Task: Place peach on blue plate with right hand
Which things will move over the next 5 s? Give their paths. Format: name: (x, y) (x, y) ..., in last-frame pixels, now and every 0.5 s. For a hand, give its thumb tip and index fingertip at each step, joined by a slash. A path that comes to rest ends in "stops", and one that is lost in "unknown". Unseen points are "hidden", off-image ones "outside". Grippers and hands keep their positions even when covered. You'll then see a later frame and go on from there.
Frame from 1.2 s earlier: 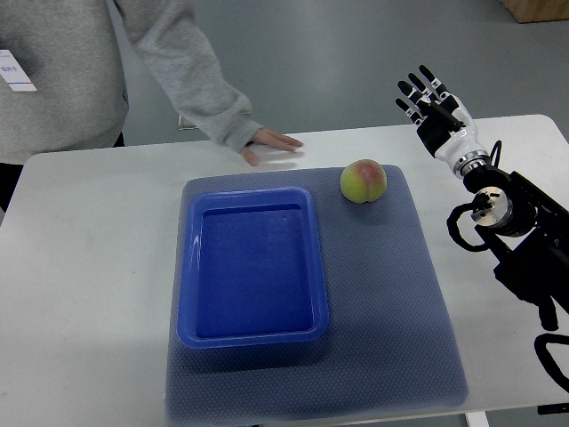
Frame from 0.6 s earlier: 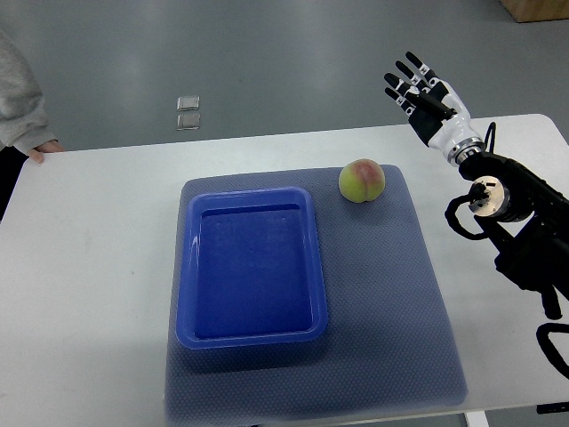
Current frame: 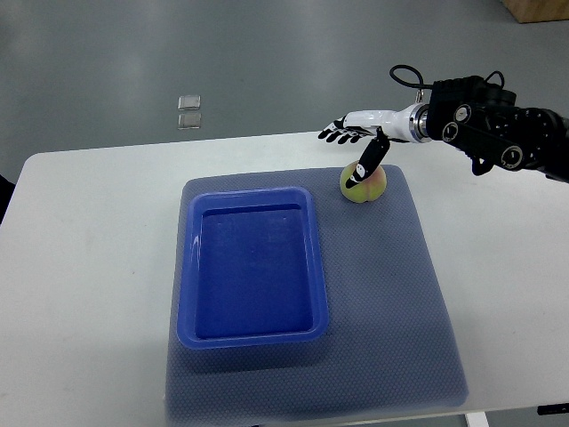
yellow-red peach: (363, 181) (363, 181) (359, 152) (355, 122) (316, 128) (224, 184) (248, 223) (256, 240) (258, 248) stops
right black-and-white robot hand: (349, 185)/(320, 136) (366, 199)/(336, 155) (367, 171)/(337, 126) (368, 143)/(338, 96) (333, 148)/(301, 102) (244, 203)/(207, 159) (263, 240)/(232, 202) (273, 254)/(239, 216) (266, 233)/(228, 188) (325, 144)/(301, 92) (443, 70)/(430, 22)

